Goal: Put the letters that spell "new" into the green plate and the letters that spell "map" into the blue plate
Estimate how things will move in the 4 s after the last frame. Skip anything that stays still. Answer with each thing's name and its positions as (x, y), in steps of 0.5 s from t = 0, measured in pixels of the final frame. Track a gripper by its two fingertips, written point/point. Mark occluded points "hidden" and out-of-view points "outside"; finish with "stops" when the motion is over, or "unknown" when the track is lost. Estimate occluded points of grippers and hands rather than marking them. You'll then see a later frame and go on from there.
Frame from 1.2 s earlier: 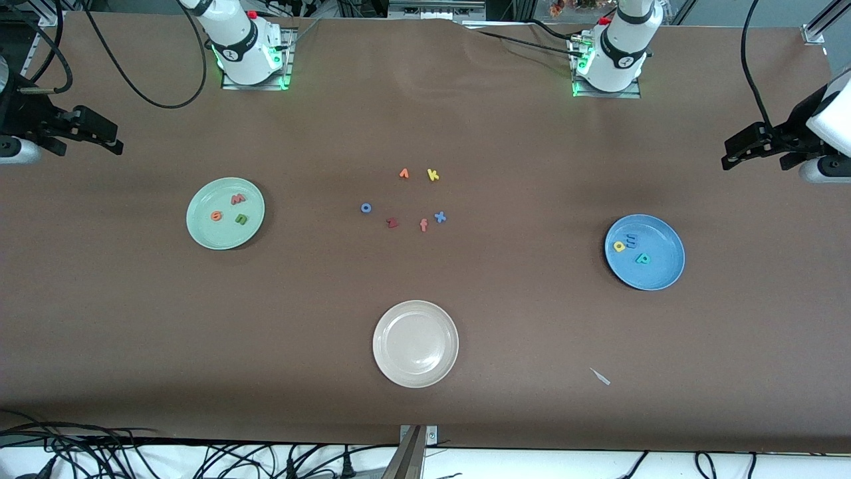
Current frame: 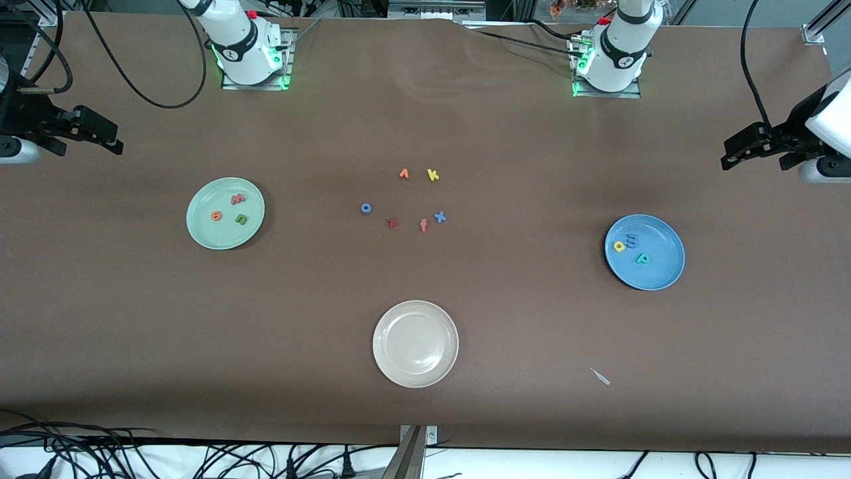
robot's left gripper: (724, 164)/(778, 164) (723, 165)/(777, 166) (722, 166)/(776, 166) (722, 166)/(776, 166) (721, 166)/(775, 167) (721, 166)/(774, 167) (714, 174)/(766, 174) (681, 205)/(727, 206) (636, 237)/(676, 239)
robot's right gripper: (67, 151)/(119, 150) (67, 151)/(119, 150) (67, 151)/(119, 150) (67, 151)/(120, 150) (68, 151)/(120, 150) (145, 186)/(190, 186) (230, 218)/(269, 228) (242, 216)/(276, 229) (216, 223)/(254, 238)

